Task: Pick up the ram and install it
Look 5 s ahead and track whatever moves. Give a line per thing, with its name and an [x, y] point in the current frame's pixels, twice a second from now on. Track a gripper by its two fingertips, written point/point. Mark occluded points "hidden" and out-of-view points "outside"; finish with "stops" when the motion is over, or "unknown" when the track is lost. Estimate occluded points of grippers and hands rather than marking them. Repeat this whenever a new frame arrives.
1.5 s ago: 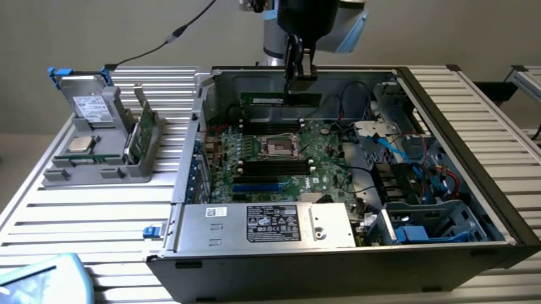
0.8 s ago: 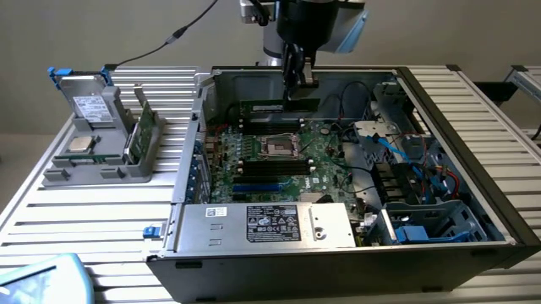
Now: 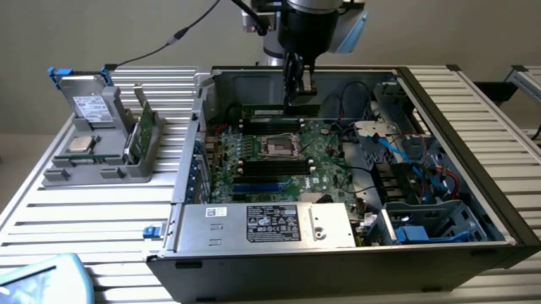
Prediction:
green RAM stick: [281, 111] [281, 114] [281, 117] [281, 120] [281, 124] [280, 128] [280, 131] [279, 135] [279, 138] [279, 142] [279, 144]
gripper: [290, 110]/[290, 112] [290, 113]/[290, 115] [290, 117]/[290, 118] [289, 121]/[290, 122] [289, 124]/[290, 126] [289, 128]/[289, 130] [289, 132]/[289, 133] [288, 135]/[289, 137] [288, 138]/[289, 140] [287, 142]/[288, 143] [287, 144]/[287, 146]

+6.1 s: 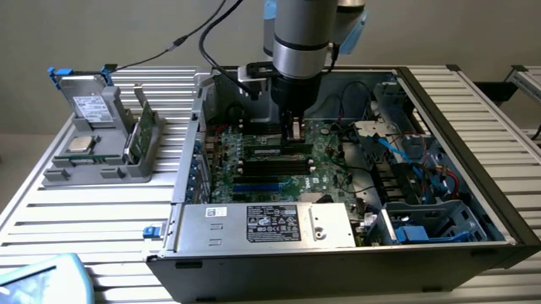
green RAM stick: [278, 149] [278, 152] [277, 155] [277, 157] [277, 158] stops
gripper: [285, 149]/[286, 151] [285, 152]/[286, 153] [286, 155]/[286, 156] [286, 156]/[286, 158] [285, 158]/[285, 159] stops

